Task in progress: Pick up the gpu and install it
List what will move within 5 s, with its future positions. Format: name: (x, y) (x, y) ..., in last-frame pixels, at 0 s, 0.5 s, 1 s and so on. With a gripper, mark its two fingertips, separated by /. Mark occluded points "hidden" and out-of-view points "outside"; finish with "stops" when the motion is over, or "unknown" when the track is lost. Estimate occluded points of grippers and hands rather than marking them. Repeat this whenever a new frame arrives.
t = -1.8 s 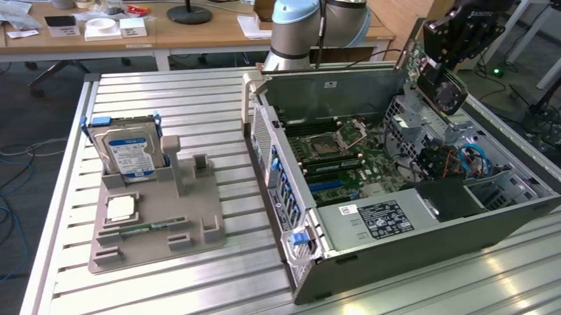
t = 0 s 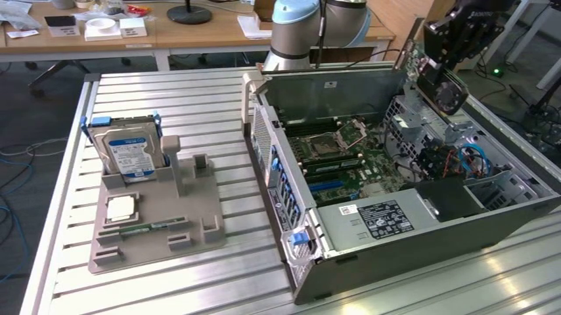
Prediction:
graphics card with black fan: (433, 80) (432, 80) (431, 80) (430, 80) (428, 80) (427, 80) (425, 80) (423, 81) (422, 82) stops
gripper: (439, 78)/(431, 79) (438, 78)/(431, 80) (437, 79)/(430, 80) (436, 79)/(430, 81) (435, 80)/(429, 82) (433, 80)/(429, 83) (432, 81)/(429, 84) (431, 82)/(428, 85) stops

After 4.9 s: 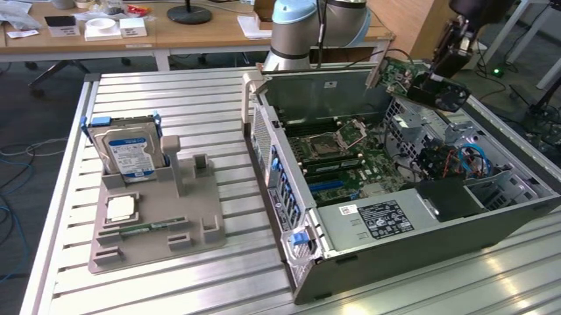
graphics card with black fan: (419, 84) (418, 85) (417, 86) (415, 88) (415, 89) (415, 91) stops

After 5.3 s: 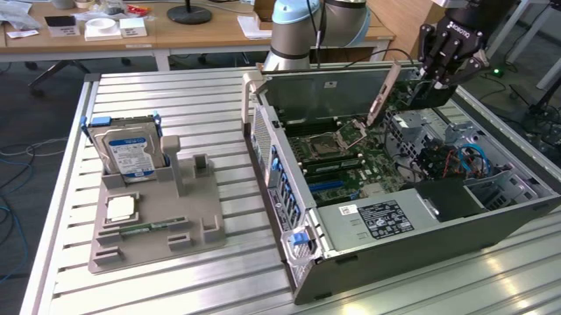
graphics card with black fan: (414, 94) (411, 97) (408, 99) (405, 101) (402, 103) (397, 107) (392, 111) (386, 114) (381, 118) (378, 121) (374, 125)
gripper: (421, 91)/(427, 97) (421, 91)/(427, 97) (420, 93)/(426, 98) (415, 97)/(421, 102) (411, 98)/(417, 104) (406, 100)/(411, 106) (399, 105)/(404, 111) (394, 109)/(399, 115) (390, 113)/(395, 119) (387, 115)/(392, 121) (382, 119)/(386, 125)

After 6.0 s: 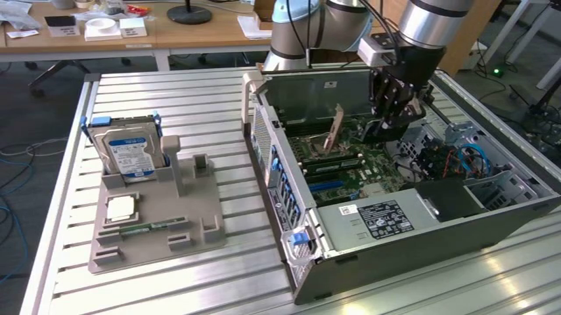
graphics card with black fan: (366, 132) (364, 135) (361, 140) (361, 140) (360, 141) (359, 144) (356, 146) (355, 146) (353, 147) (352, 150) (350, 153)
gripper: (374, 127)/(379, 134) (373, 130)/(377, 136) (370, 136)/(375, 142) (370, 136)/(374, 142) (370, 136)/(374, 142) (368, 139)/(372, 145) (366, 142)/(370, 148) (365, 142)/(369, 148) (364, 143)/(368, 149) (364, 145)/(368, 151) (362, 148)/(365, 154)

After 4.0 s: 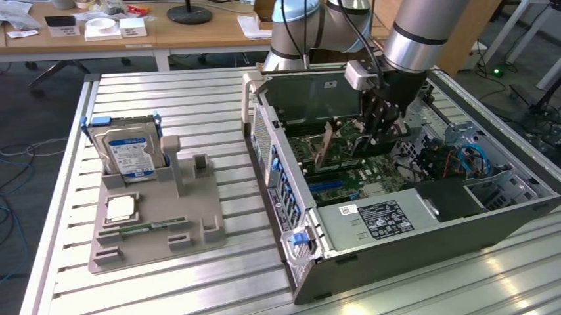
graphics card with black fan: (353, 147) (352, 150) (350, 153) (349, 154) (347, 156) (346, 157) (344, 158) (343, 159) (341, 160) stops
gripper: (364, 143)/(368, 149) (364, 145)/(368, 151) (362, 148)/(365, 154) (360, 150)/(363, 156) (358, 152)/(362, 158) (356, 154)/(360, 160) (355, 155)/(359, 161) (353, 155)/(357, 162) (351, 157)/(355, 163) stops

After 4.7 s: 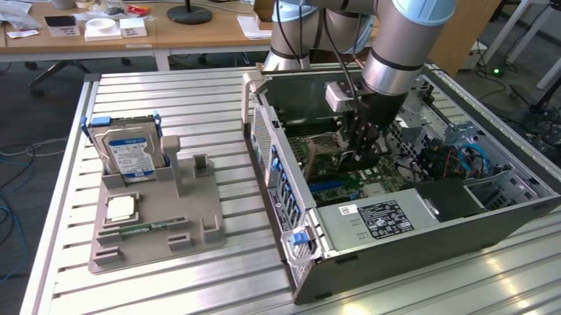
gripper: (349, 158)/(353, 164) (347, 159)/(351, 165) (347, 160)/(350, 166) (346, 160)/(350, 166) (345, 160)/(348, 167) (344, 161)/(347, 167) (343, 161)/(347, 167) (343, 161)/(346, 168) stops

